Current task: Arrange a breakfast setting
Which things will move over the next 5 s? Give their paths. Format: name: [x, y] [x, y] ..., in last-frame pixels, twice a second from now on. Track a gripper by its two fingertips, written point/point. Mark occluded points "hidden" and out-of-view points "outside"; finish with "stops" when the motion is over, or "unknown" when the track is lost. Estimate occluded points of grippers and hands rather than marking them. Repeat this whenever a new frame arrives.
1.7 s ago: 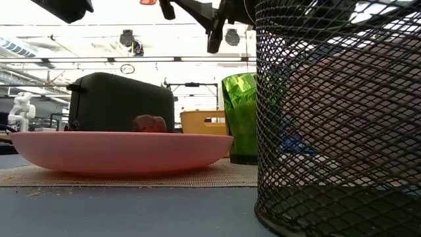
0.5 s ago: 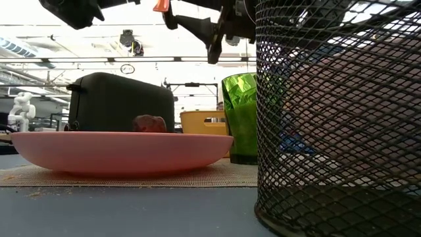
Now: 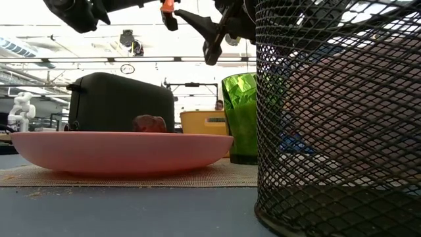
utensil with orange and white handle: [168, 1] [172, 1] [174, 1] [175, 1] [176, 1] [176, 1] [176, 2] [176, 2] [177, 8] stops
robot's left gripper: outside outside outside outside outside outside outside outside outside outside [199, 0]/outside
robot's right gripper: outside/[175, 17] [176, 5]/[173, 25] [174, 9]/[173, 23] [173, 23]/[173, 29] [173, 20]/[173, 24] [173, 22]/[173, 22] [173, 23]/[173, 23] [175, 23]/[175, 23] [176, 35]/[176, 35] [184, 36]/[184, 36] [185, 33]/[184, 39]

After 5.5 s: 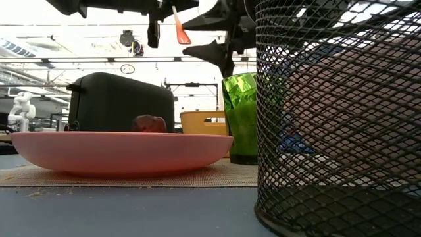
robot's left gripper: [199, 3]/[199, 3] [198, 4]/[198, 4] [198, 5]/[198, 4] [198, 3]/[198, 3] [198, 5]/[199, 0] [198, 9]/outside [198, 8]/outside [198, 10]/outside [198, 13]/outside [198, 13]/outside [196, 24]/[198, 9]
robot's right gripper: [181, 33]/[183, 55] [177, 19]/[178, 44] [176, 26]/[177, 41] [177, 33]/[177, 34] [177, 34]/[177, 34] [185, 24]/[185, 24] [218, 5]/[218, 5] outside outside [416, 11]/[416, 11] outside

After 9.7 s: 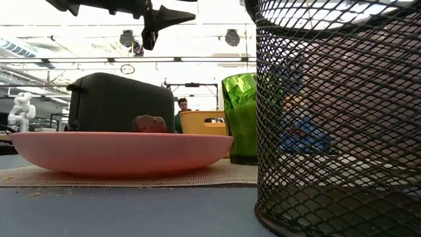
robot's left gripper: [195, 16]/outside [195, 16]/outside [195, 17]/[196, 0] outside outside outside [98, 29]/[92, 20] [104, 44]/[99, 35] [107, 54]/[101, 46] stops
robot's right gripper: outside outside outside outside [390, 19]/[386, 32] outside/[382, 4] outside outside/[370, 0] outside outside outside

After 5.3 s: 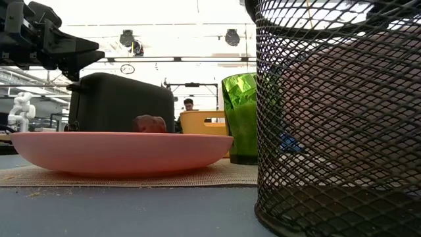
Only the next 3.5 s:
robot's right gripper: outside [349, 12]/[349, 12] [335, 28]/[335, 28] [324, 56]/[324, 56] [329, 76]/[329, 76] stops

